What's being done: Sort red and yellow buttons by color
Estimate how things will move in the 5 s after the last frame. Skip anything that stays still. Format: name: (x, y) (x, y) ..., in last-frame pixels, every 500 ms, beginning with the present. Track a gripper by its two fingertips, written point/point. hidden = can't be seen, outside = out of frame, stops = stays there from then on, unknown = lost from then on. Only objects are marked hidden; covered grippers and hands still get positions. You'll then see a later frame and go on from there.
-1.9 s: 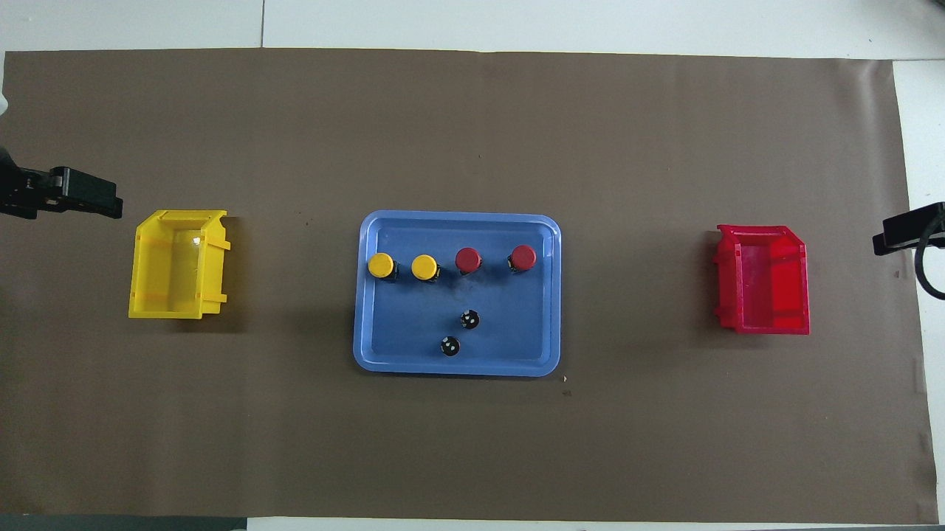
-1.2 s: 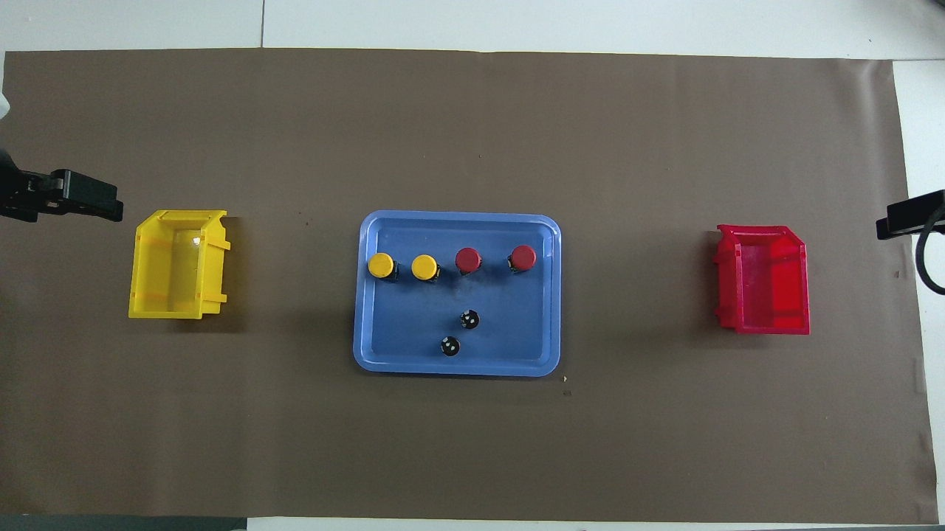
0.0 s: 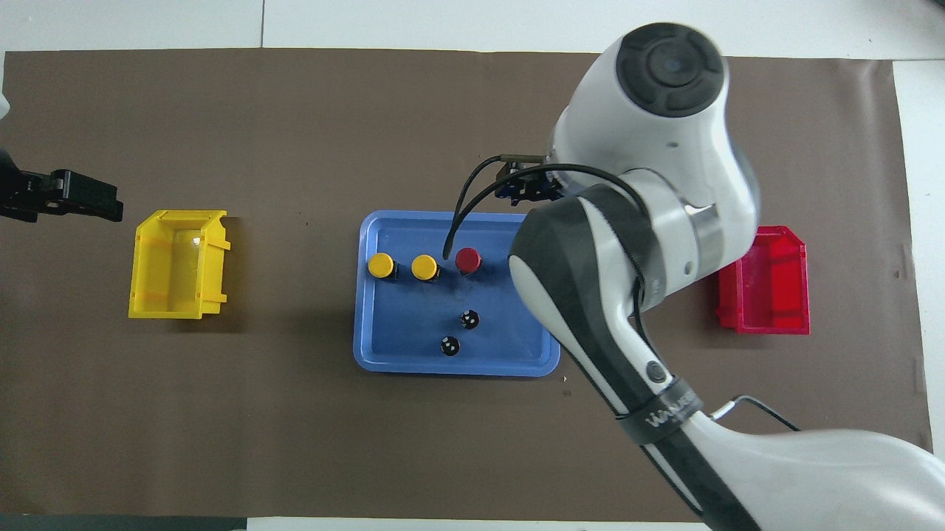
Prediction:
red button: hidden (523, 258) (523, 258) hidden hidden hidden hidden (775, 302) (762, 310) stops
yellow button: (382, 265) (382, 265) (382, 265) (382, 265) (382, 265) (382, 265) (382, 265) (382, 265) (382, 265) (382, 265) (323, 253)
robot's left gripper: (113, 211)/(32, 212) (113, 211)/(32, 212) (113, 211)/(32, 212) (113, 211)/(32, 212) (113, 211)/(32, 212) (112, 211)/(31, 212) (147, 202)/(69, 209) (342, 238)/(291, 246) (393, 253)/(348, 262) (392, 263)/(356, 269) (357, 248)/(333, 254)
robot's right gripper: (584, 203)/(519, 197) (555, 239)/(502, 240) (546, 253)/(503, 255) (542, 252)/(506, 256) (536, 253)/(513, 255) (651, 233)/(624, 238) (817, 278)/(792, 285) (801, 286)/(777, 294) (785, 300)/(762, 307) (791, 298)/(755, 309) (808, 252)/(759, 268)

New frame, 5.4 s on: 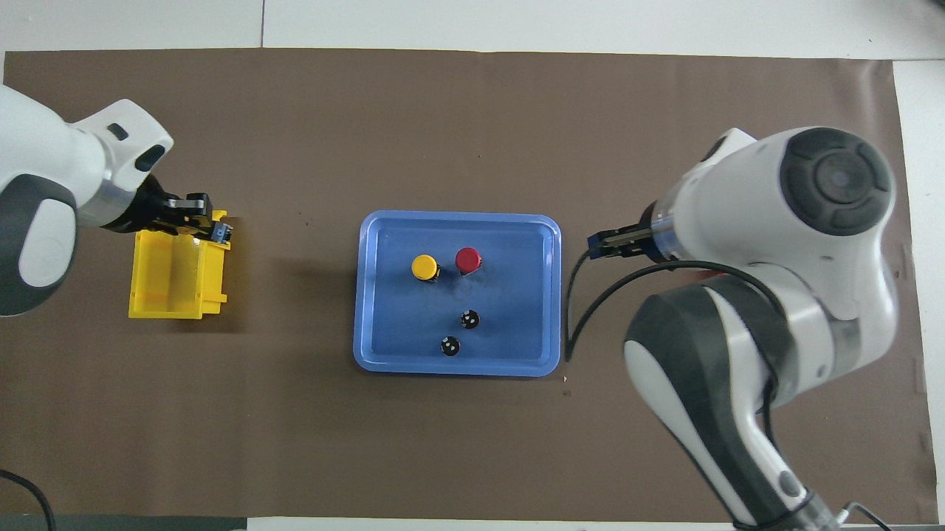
red button: (468, 261) hidden hidden hidden hidden (685, 236) (752, 244) (762, 258) (760, 264) stops
yellow button: (208, 229) (164, 255) (177, 278) (177, 280) (177, 280) (177, 280) hidden (177, 280) stops
yellow button: (425, 268) (425, 268) (425, 268) (425, 268) (425, 268) (425, 268) (425, 268) hidden hidden (351, 215) (251, 198)
robot's left gripper: (205, 224)/(178, 226) (153, 249)/(127, 250) (170, 276)/(145, 277) (178, 280)/(155, 281) (183, 275)/(139, 277) (168, 242)/(104, 244) (407, 258)/(349, 269) (446, 265)/(393, 276) (439, 267)/(417, 273) (413, 239)/(389, 247) (236, 178)/(209, 184)
robot's right gripper: (656, 239)/(602, 247) (495, 244)/(446, 247) (487, 253)/(441, 257) (489, 258)/(450, 261) (481, 258)/(458, 260) (601, 223)/(574, 227) (791, 230)/(765, 239) (797, 243)/(773, 252) (780, 259)/(756, 267) (773, 259)/(750, 268) (816, 244)/(760, 263)

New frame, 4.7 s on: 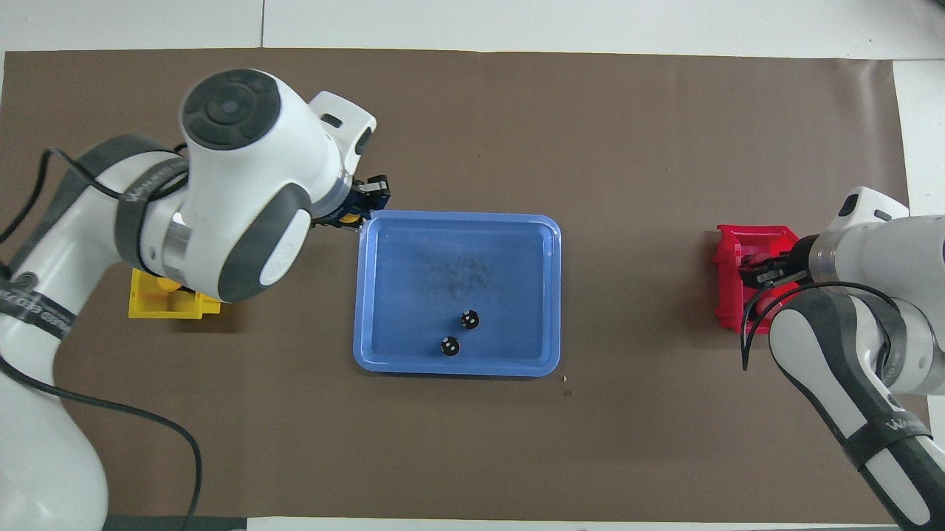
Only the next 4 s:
yellow button: (351, 215) (195, 189) (160, 208) (163, 230) (173, 239) stops
robot's left gripper: (364, 212)/(339, 219) (187, 176)/(161, 183) (178, 206)/(154, 214) (170, 225)/(147, 233) (181, 235)/(158, 242) (190, 239)/(166, 246) (186, 233)/(159, 241) (180, 226)/(145, 237) (154, 189)/(88, 203)
robot's right gripper: (781, 257)/(745, 269) (851, 236)/(788, 251) outside/(870, 261) outside/(886, 260) outside/(887, 252) outside/(877, 247) stops

